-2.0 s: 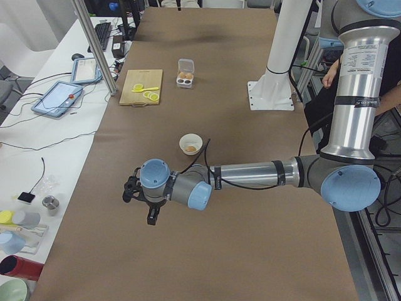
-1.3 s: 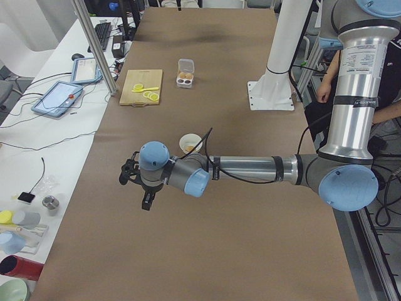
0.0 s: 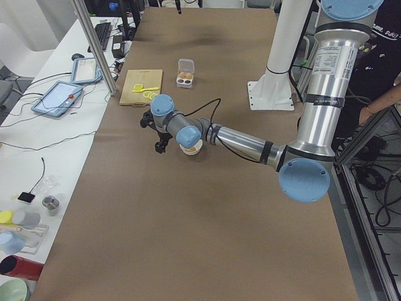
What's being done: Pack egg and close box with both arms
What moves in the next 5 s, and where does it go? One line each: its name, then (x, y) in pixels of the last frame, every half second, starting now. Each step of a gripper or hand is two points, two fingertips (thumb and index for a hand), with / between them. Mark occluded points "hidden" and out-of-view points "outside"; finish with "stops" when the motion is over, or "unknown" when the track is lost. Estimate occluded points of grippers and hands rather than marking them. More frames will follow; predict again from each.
hand on the left: (364, 120)/(360, 125) (351, 132)/(351, 136) (339, 143)/(341, 148) (326, 154)/(331, 159) outside outside outside outside outside outside outside
robot's left gripper: (163, 151)/(173, 137) (175, 146)/(185, 134) (181, 146)/(190, 135) (183, 148)/(192, 139) (184, 149)/(191, 141) (185, 149)/(192, 141) (187, 149)/(193, 142) (187, 151)/(193, 144) stops

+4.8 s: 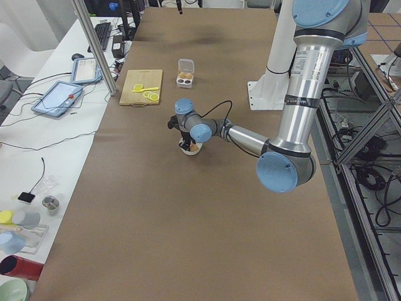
brown egg: (194, 147) (191, 141) (189, 135) (186, 129) hidden hidden hidden hidden (176, 71) stops
robot's left gripper: (188, 150)/(194, 144) (189, 150)/(194, 145) (188, 143)/(193, 138) (181, 132)/(186, 126) (172, 105)/(176, 98) (163, 94)/(166, 87) (168, 82)/(171, 75) (175, 76)/(177, 69) (174, 74)/(176, 68) (173, 76)/(175, 70) (173, 77)/(175, 71)

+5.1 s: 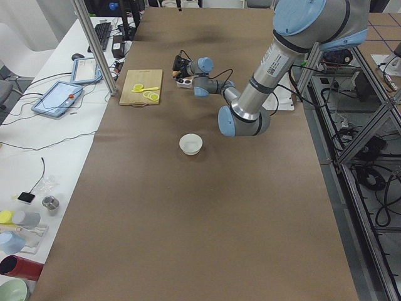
brown egg: (176, 73) (179, 74) (181, 75) (184, 77) (187, 80) hidden hidden hidden (187, 81) stops
robot's left gripper: (174, 77)/(175, 71) (176, 77)/(178, 71) (180, 78)/(182, 72) (183, 80)/(185, 70) (181, 79)/(185, 68) (166, 82)/(171, 71) (152, 85)/(157, 74) (143, 103)/(150, 92) (142, 119)/(148, 108) (140, 125)/(146, 114) (139, 132)/(146, 121)
robot's right gripper: (179, 11)/(179, 3) (179, 11)/(179, 3) (179, 11)/(179, 3) (179, 11)/(179, 3) (179, 10)/(179, 3) (179, 10)/(178, 3) (178, 12)/(177, 5) (178, 15)/(176, 11) (181, 27)/(176, 24) (186, 43)/(181, 42) (188, 54)/(183, 53)

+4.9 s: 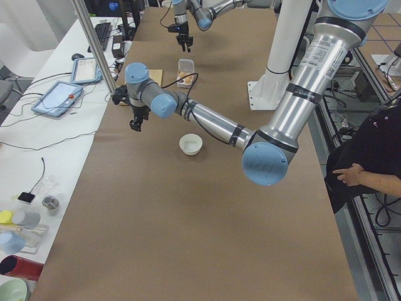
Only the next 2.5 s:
hand on the left: (352, 165)/(333, 172) (337, 141)/(324, 149) (322, 117)/(317, 126) (335, 98)/(331, 107) (337, 108)/(334, 118) (338, 119)/(335, 130)
robot's left gripper: (139, 131)/(146, 120) (139, 136)/(146, 125) (140, 137)/(147, 127) (140, 138)/(147, 127) (132, 156)/(140, 144) (122, 195)/(132, 174)
robot's right gripper: (188, 52)/(183, 52) (190, 58)/(185, 58) (189, 63)/(183, 63) (186, 64)/(180, 63) (177, 44)/(170, 40) (170, 19)/(167, 15)

